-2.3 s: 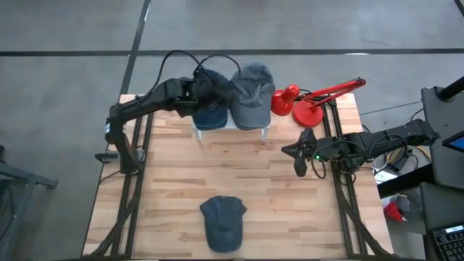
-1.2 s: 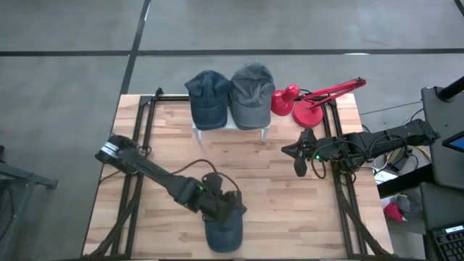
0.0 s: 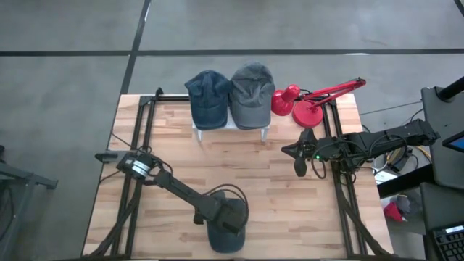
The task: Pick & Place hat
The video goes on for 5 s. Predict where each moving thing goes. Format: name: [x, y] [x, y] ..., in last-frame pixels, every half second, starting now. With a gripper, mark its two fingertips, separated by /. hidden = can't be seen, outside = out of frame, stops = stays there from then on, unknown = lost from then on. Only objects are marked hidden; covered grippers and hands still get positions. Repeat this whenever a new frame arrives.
dark blue baseball cap: [225, 224] [223, 220] [217, 213] [225, 190] [223, 138] [211, 88] [208, 82] [208, 86] [207, 87] [209, 91] [210, 92]
robot's left gripper: [223, 219]/[231, 219] [219, 216]/[224, 216] [215, 209]/[215, 209] [221, 188]/[221, 188] [210, 116]/[210, 116] [202, 69]/[202, 69] [201, 71]/[202, 71] [203, 75]/[203, 75] [203, 75]/[203, 75] [206, 82]/[206, 82] [202, 80]/[206, 79]

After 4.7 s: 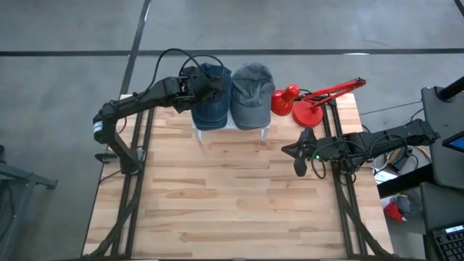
robot's left gripper: [205, 81]/[206, 81] [200, 78]/[208, 76] [193, 71]/[203, 69] [195, 100]/[204, 104] [195, 132]/[201, 138] [186, 139]/[188, 146] [180, 139]/[181, 147] stops
robot's right gripper: [281, 149]/[282, 149] [281, 150]/[282, 149] [281, 150]/[282, 149] [281, 150]/[282, 149] [281, 153]/[281, 153] [285, 148]/[285, 147] [290, 146]/[290, 145] [294, 150]/[294, 149] [300, 150]/[300, 149] [297, 154]/[297, 153] [294, 157]/[294, 156]

